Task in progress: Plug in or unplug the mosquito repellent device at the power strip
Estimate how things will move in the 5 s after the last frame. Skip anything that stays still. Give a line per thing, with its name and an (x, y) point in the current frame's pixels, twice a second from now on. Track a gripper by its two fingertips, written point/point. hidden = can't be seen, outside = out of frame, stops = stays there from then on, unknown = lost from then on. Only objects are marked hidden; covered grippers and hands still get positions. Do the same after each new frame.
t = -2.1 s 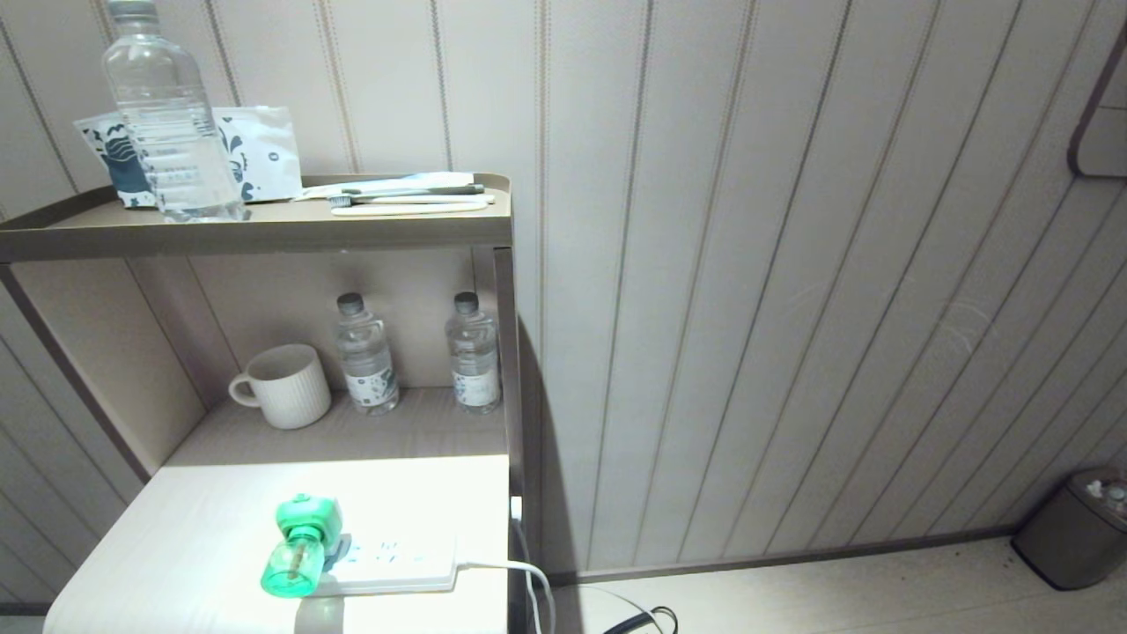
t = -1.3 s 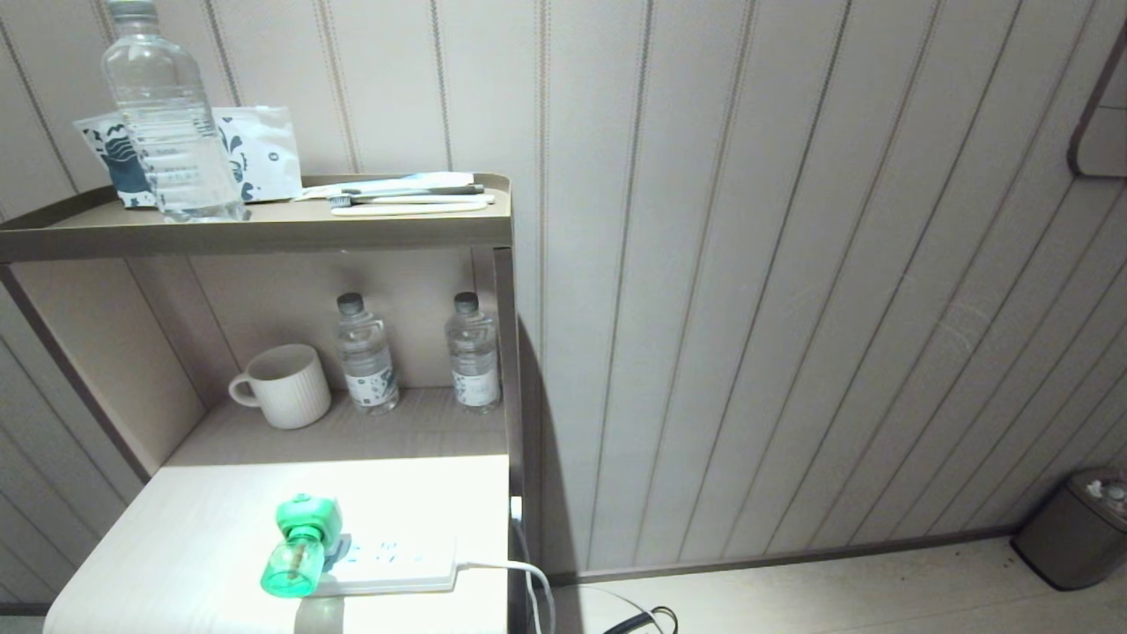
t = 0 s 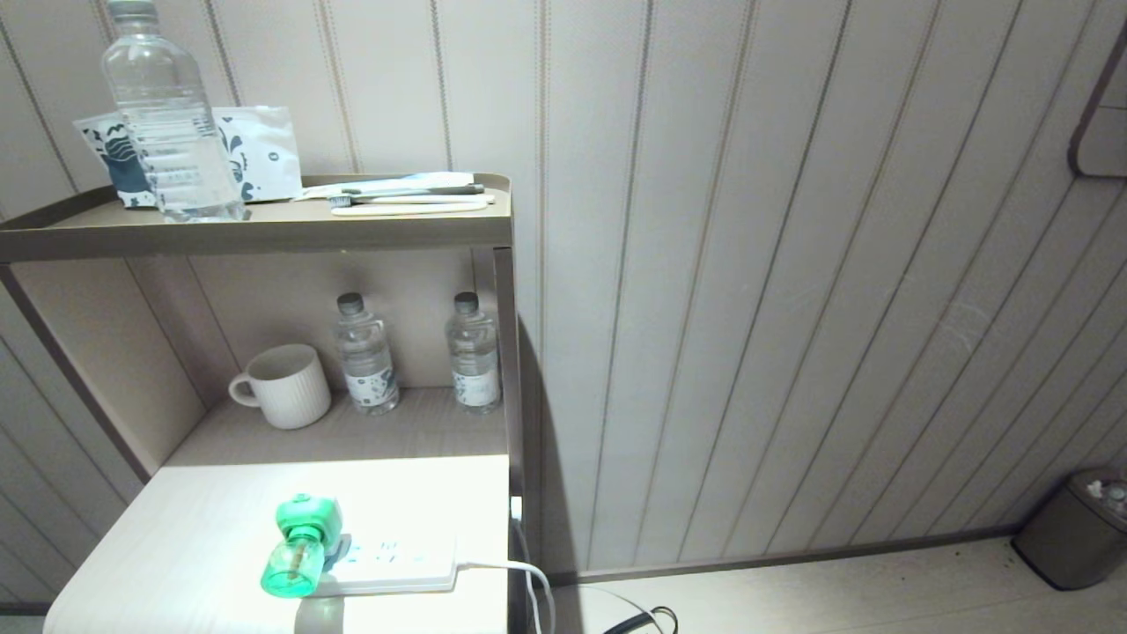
robot's left gripper: outside outside (138, 536)/(150, 536) (206, 526)/(290, 519) (228, 540)/(332, 534) (255, 543)/(361, 536) (262, 547)/(369, 538) (261, 550)/(368, 541) (263, 548)/(369, 539) (262, 548)/(369, 537) (289, 544)/(346, 539)

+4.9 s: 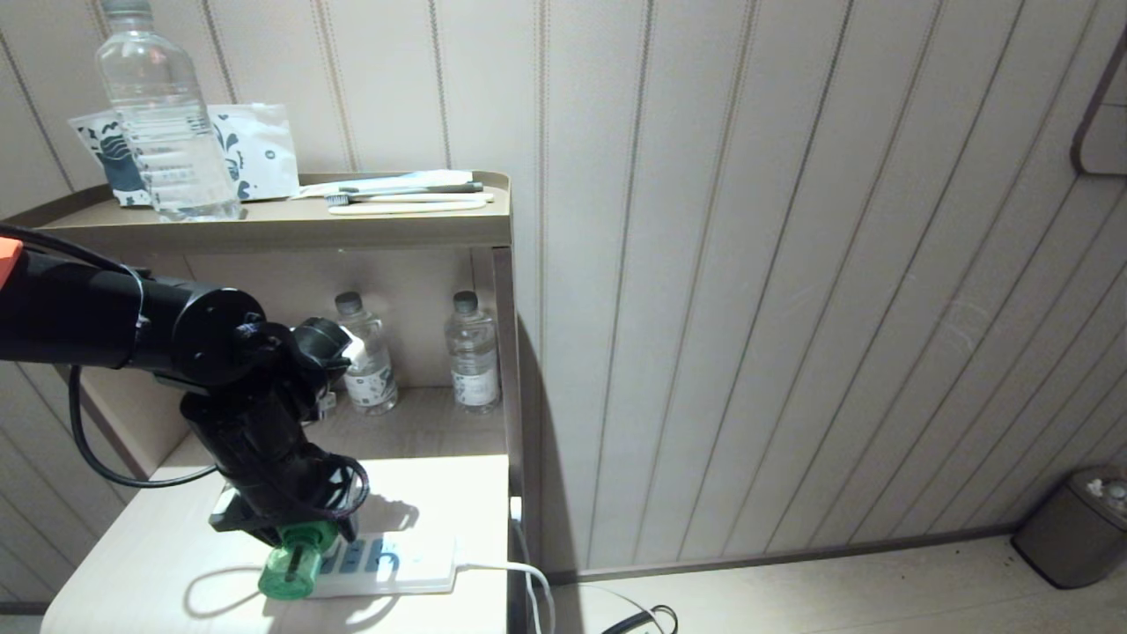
white power strip: (375, 564) (377, 563) (379, 560) (387, 563) (388, 565) (388, 566) (390, 564) (393, 558) stops
robot's left gripper: (281, 546)/(351, 539) (287, 548)/(342, 542) (288, 543)/(343, 537) (294, 546)/(349, 539) (298, 547)/(352, 540) (298, 548)/(352, 540) (302, 548)/(355, 541) (305, 541)/(358, 534) stops
robot's right gripper: outside outside outside outside outside outside outside (1067, 498)/(1069, 497) (833, 438)/(835, 436) (670, 490)/(673, 487) (576, 519)/(578, 516)

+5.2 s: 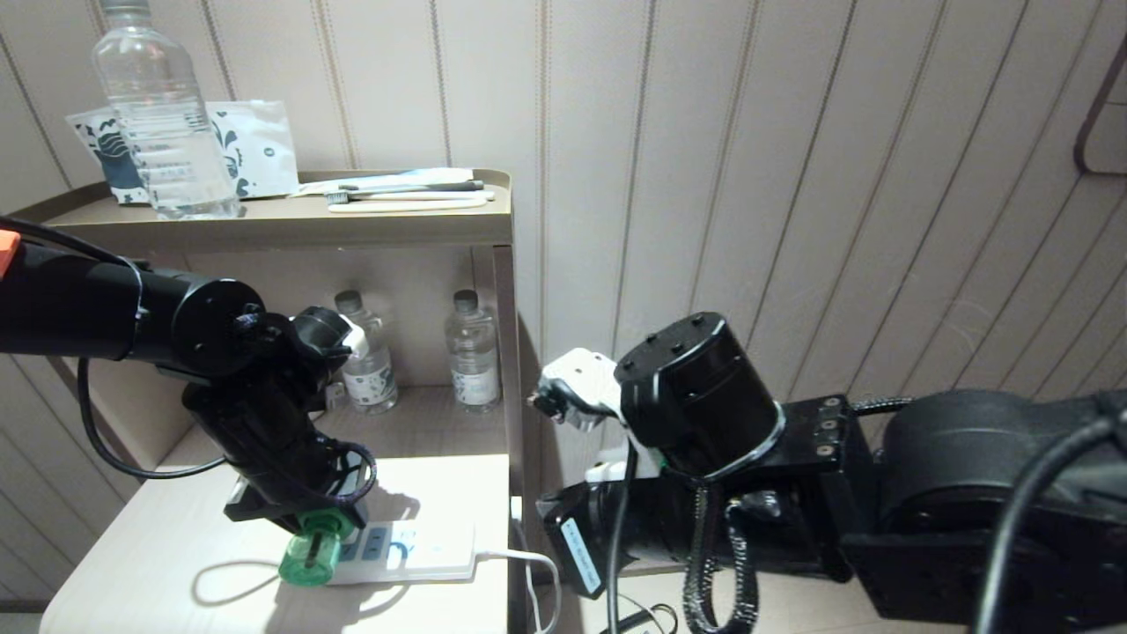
green mosquito repellent device: (317, 534) (319, 535) (319, 535) (319, 534) (321, 532) (323, 531) (323, 526) (321, 517) (309, 513) (278, 516) (248, 518)
robot's left gripper: (308, 535)/(361, 528) (309, 538)/(361, 531) (310, 537)/(363, 531) (312, 537)/(364, 530) (316, 534)/(368, 528) (319, 534)/(371, 528) (321, 528)/(372, 522) (320, 519)/(371, 513) (309, 507)/(362, 500) (272, 487)/(330, 478) (236, 506)/(297, 495)
robot's right gripper: (542, 518)/(545, 516) (479, 543)/(482, 541) (451, 567)/(454, 564) (419, 566)/(422, 564) (413, 560)/(416, 558) (409, 563)/(412, 561) (411, 578)/(414, 575) (410, 582)/(413, 580) (409, 583)/(412, 580) (412, 576)/(415, 574) (421, 530)/(424, 528)

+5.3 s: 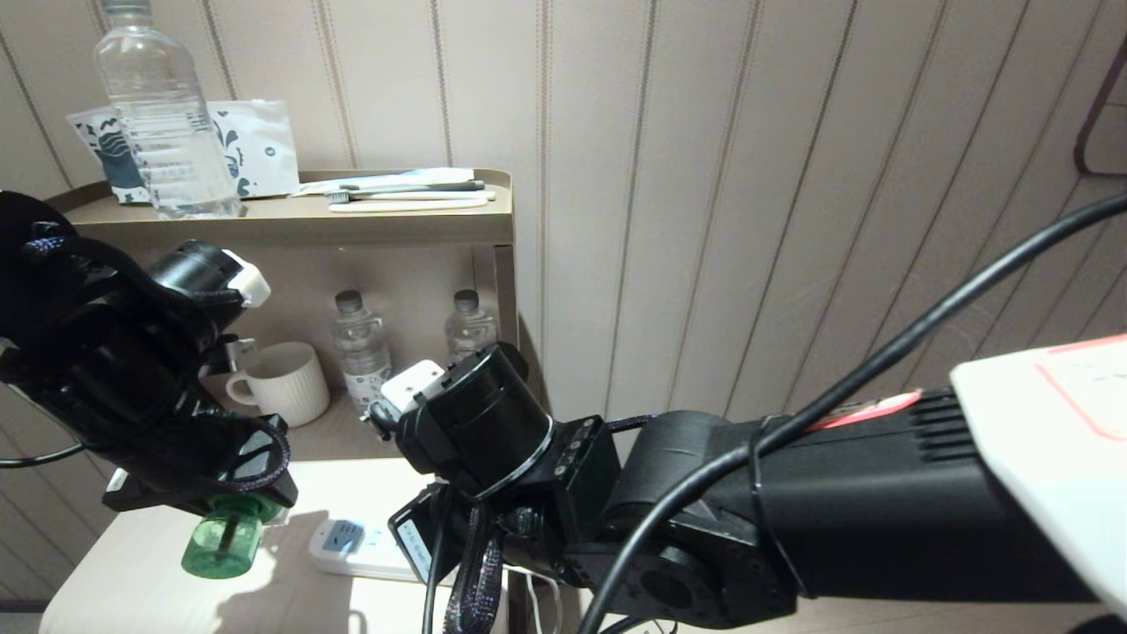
green mosquito repellent device: (232, 519) (221, 549) (211, 562) (203, 560) (198, 563) (208, 560) (218, 553) (215, 565) (207, 561) (196, 552) (223, 512)
robot's left gripper: (226, 513)/(289, 502) (221, 533)/(282, 523) (207, 549)/(269, 538) (203, 541)/(265, 529) (199, 545)/(262, 533) (212, 541)/(272, 529) (221, 536)/(279, 526) (219, 547)/(277, 538) (211, 540)/(269, 533) (194, 531)/(253, 526) (218, 499)/(272, 497)
robot's right gripper: (426, 505)/(430, 502) (521, 447)/(524, 444) (765, 365)/(769, 362) (1114, 414)/(1119, 413) outside outside outside stops

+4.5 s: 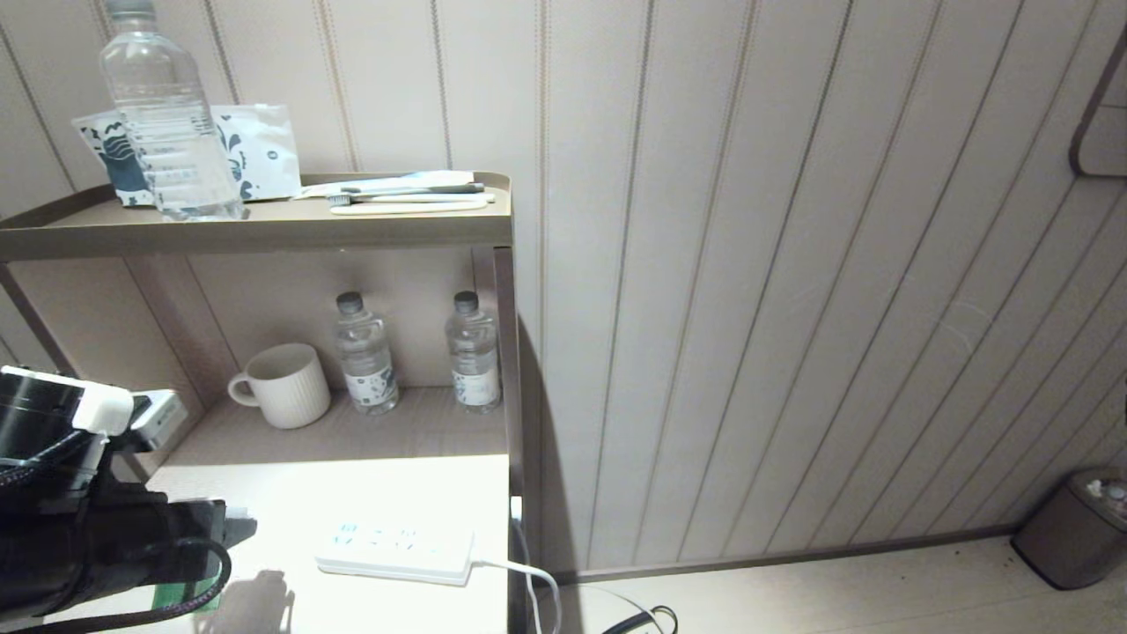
green mosquito repellent device: (194, 555) (221, 515) (237, 487) (248, 474) (262, 467) (279, 460) (287, 463) (286, 465) (278, 470) (273, 472) (266, 469)
robot's left gripper: (194, 535)/(253, 530) (216, 503)/(270, 500) (228, 474)/(278, 469) (234, 460)/(282, 452) (250, 449)/(295, 442) (267, 443)/(310, 436) (271, 448)/(313, 440) (268, 450)/(311, 443) (258, 454)/(301, 446) (254, 468)/(298, 461) (240, 467)/(297, 458)

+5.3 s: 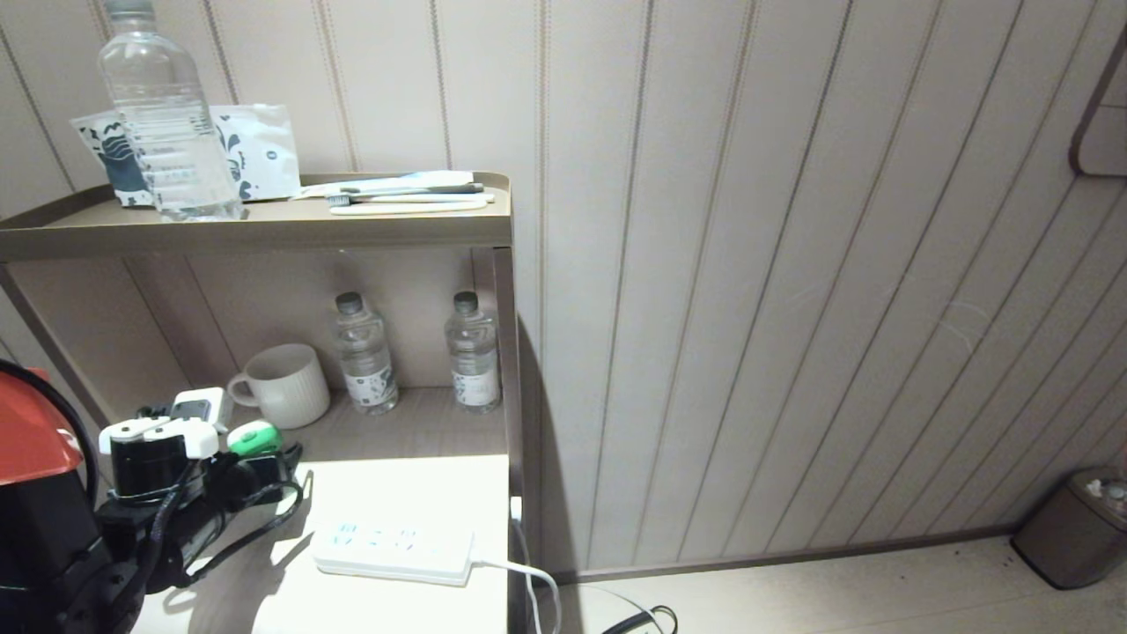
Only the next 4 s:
green mosquito repellent device: (261, 467) (246, 471) (211, 490) stops
robot's left gripper: (230, 462)/(300, 450) (206, 464)/(292, 450) (182, 493)/(237, 490) (109, 555)/(112, 555) outside outside outside stops

